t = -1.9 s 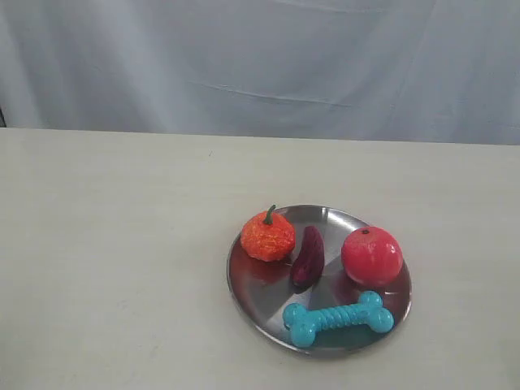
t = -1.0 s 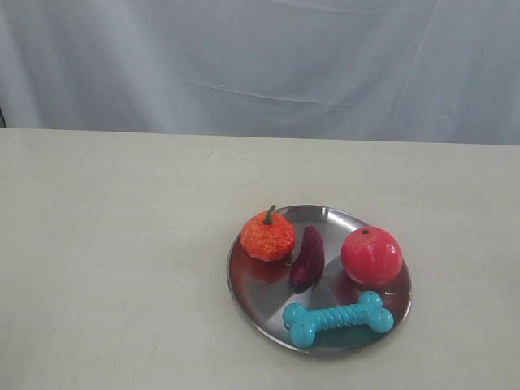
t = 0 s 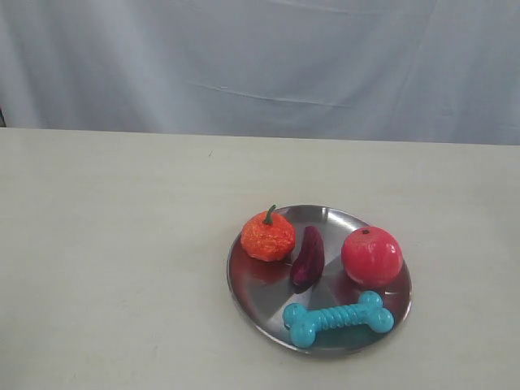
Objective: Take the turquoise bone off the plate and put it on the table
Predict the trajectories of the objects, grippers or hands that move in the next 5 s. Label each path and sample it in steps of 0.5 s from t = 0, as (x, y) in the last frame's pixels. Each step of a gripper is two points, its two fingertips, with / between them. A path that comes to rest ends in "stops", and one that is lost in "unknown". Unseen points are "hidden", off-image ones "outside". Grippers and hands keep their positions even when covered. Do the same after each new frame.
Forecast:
turquoise toy bone: (338, 318) (338, 318) (338, 318) (338, 318) (338, 318) (333, 315) (305, 239) (385, 80) (493, 39) (497, 170) (462, 253)
round metal plate: (318, 279) (318, 279) (318, 279) (318, 279) (318, 279) (331, 277) stops
orange toy pumpkin: (267, 236) (267, 236) (267, 236) (267, 236) (267, 236) (289, 225) (296, 222) stops
purple sweet potato: (308, 258) (308, 258) (308, 258) (308, 258) (308, 258) (323, 255) stops
red apple: (371, 256) (371, 256) (371, 256) (371, 256) (371, 256) (392, 269) (395, 277) stops
robot's right gripper: outside (414, 109)/(414, 109) (333, 221)/(341, 205) (309, 281)/(320, 248) (331, 325)/(338, 293) (328, 327)/(333, 306) (294, 261)/(304, 243) (320, 8)/outside (475, 1)/outside (494, 156)/outside (442, 257)/(466, 261)

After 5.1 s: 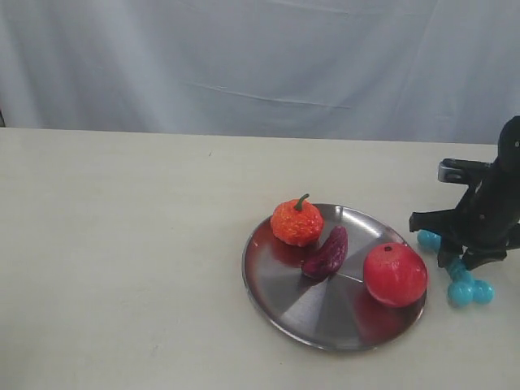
robot's right gripper: (440, 261)/(465, 264) (432, 257)/(470, 261) (503, 141)/(507, 142) outside outside outside outside outside outside outside outside

